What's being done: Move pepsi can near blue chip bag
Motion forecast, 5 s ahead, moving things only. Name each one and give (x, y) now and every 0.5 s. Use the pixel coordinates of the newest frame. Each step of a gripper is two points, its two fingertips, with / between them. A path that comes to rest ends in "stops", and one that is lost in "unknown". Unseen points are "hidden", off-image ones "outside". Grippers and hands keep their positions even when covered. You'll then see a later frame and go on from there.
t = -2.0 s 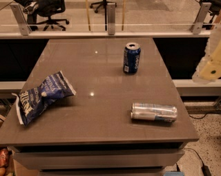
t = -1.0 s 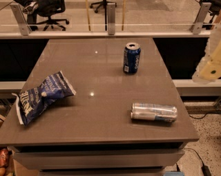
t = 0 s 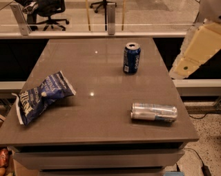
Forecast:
robot gripper: (173, 75)/(206, 9) (168, 78)/(199, 12) (161, 80)/(189, 18) (155, 81)/(182, 24) (151, 82)/(176, 30) (146, 81)/(171, 34) (142, 81)/(165, 36) (136, 79)/(159, 39) (130, 79)/(152, 41) (126, 80)/(148, 44) (124, 82)/(145, 47)

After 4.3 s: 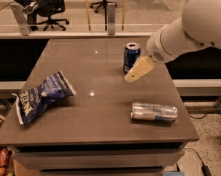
blue pepsi can: (132, 59) (132, 59) (132, 59) (132, 59) (132, 59) (132, 59) (129, 59) (127, 59) (126, 59) (123, 58) (119, 56)
robot gripper: (127, 80)/(149, 43) (125, 82)/(146, 46) (124, 82)/(145, 47) (124, 82)/(146, 48) (124, 80)/(146, 48) (122, 79)/(143, 48) (121, 74)/(136, 51) (121, 69)/(129, 54) (121, 68)/(128, 55) (118, 67)/(126, 54) (114, 66)/(122, 51)

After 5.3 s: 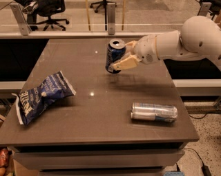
blue pepsi can: (115, 56) (108, 57) (102, 58) (99, 58) (93, 61) (83, 65) (70, 69) (61, 77) (54, 85) (54, 92) (55, 96)
robot gripper: (111, 66)/(118, 51) (105, 68)/(112, 51) (99, 70)/(105, 51) (96, 71)/(102, 52) (91, 74)/(97, 54) (83, 78)/(87, 58) (72, 83)/(74, 61) (63, 90)/(64, 68) (58, 98)/(57, 76) (59, 104)/(56, 82) (60, 108)/(57, 86)

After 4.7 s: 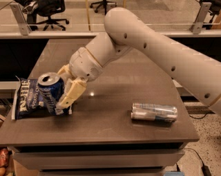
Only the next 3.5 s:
blue pepsi can: (54, 94) (56, 96) (59, 99) (60, 102) (59, 101) (58, 99) (55, 97) (54, 97)
blue chip bag: (41, 98) (41, 96) (41, 95) (41, 93) (41, 93) (41, 93) (41, 93) (43, 91)
robot gripper: (59, 106)/(56, 84) (61, 109)/(58, 87) (63, 111)/(60, 89) (64, 113)/(62, 91) (63, 113)/(61, 91) (62, 111)/(59, 89) (59, 109)/(58, 88) (66, 114)/(55, 79)

